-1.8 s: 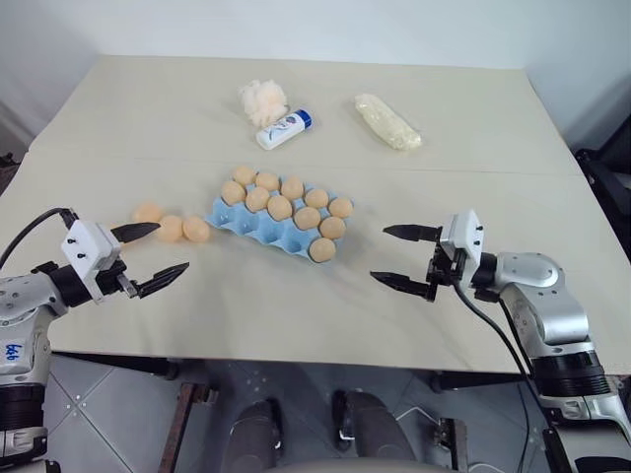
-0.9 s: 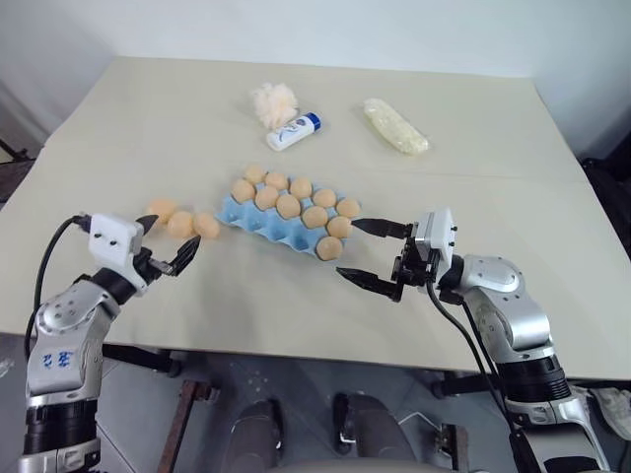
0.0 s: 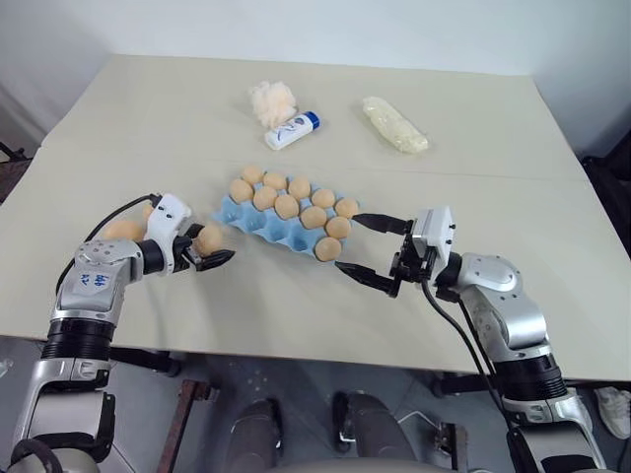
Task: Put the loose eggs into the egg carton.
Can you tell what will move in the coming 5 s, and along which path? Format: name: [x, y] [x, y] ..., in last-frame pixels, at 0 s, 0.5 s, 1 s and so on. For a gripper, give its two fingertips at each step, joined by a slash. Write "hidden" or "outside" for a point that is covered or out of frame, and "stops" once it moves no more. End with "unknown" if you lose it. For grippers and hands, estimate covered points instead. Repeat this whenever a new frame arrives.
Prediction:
brown egg: [207, 239] [208, 240] [225, 240] [271, 233] [300, 232] [306, 236] [308, 236] [304, 237] stops
brown egg: [122, 233] [122, 233] [123, 232] [126, 231] [126, 231] [128, 231] [134, 228] [125, 233] stops
left gripper: [209, 227]/[236, 252] [206, 229]/[231, 250] [223, 230]/[244, 248] [270, 223]/[288, 244] [283, 213]/[301, 241] [195, 218]/[228, 241] [123, 214]/[170, 223] [171, 186]/[211, 201] [166, 190]/[205, 203] [175, 193]/[212, 204] [184, 186]/[220, 199]
right gripper: [351, 217]/[334, 262] [350, 216]/[332, 261] [356, 220]/[338, 265] [377, 230]/[357, 273] [388, 236]/[367, 279] [375, 235]/[358, 280] [357, 231]/[343, 279] [355, 229]/[340, 275] stops

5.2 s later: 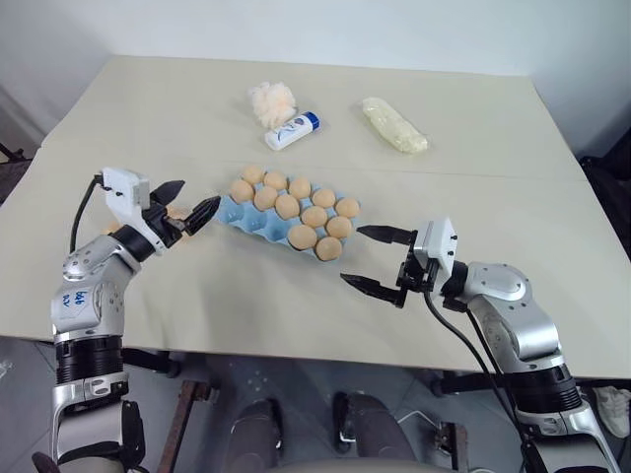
brown egg: [176, 224] [192, 233] [198, 229] [244, 217] [281, 227] stops
brown egg: [121, 233] [126, 232] [127, 230] [133, 229] [129, 231] [126, 231] [125, 231] [120, 233] [121, 233] [124, 222] [183, 213]
left gripper: [185, 181]/[221, 196] [181, 215]/[215, 229] [204, 212]/[226, 223] [255, 196]/[273, 213] [278, 200]/[302, 230] [211, 201]/[243, 220] [139, 205]/[181, 210] [87, 212]/[133, 206] [97, 223]/[139, 218] [107, 213]/[143, 211] [151, 199]/[186, 209]
right gripper: [356, 229]/[340, 274] [356, 230]/[340, 274] [358, 229]/[341, 273] [366, 229]/[346, 272] [372, 229]/[349, 271] [366, 230]/[346, 273] [361, 231]/[342, 275] stops

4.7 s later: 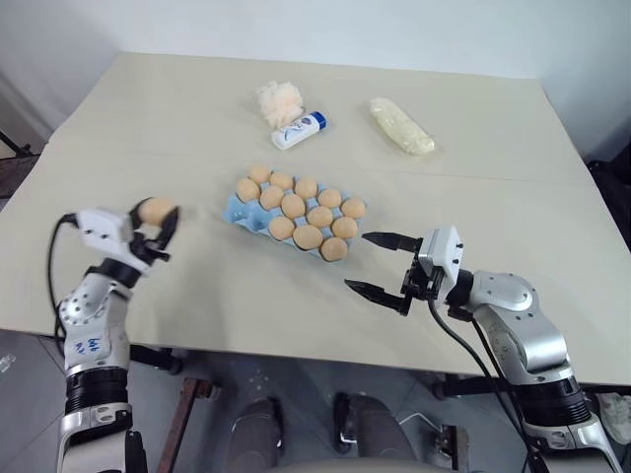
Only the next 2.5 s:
brown egg: [156, 211] [201, 215] [245, 219] [259, 219] stops
left gripper: [146, 200]/[178, 206] [154, 199]/[191, 210] [163, 197]/[204, 215] [114, 229]/[160, 231] [132, 207]/[173, 207] [145, 199]/[178, 200]

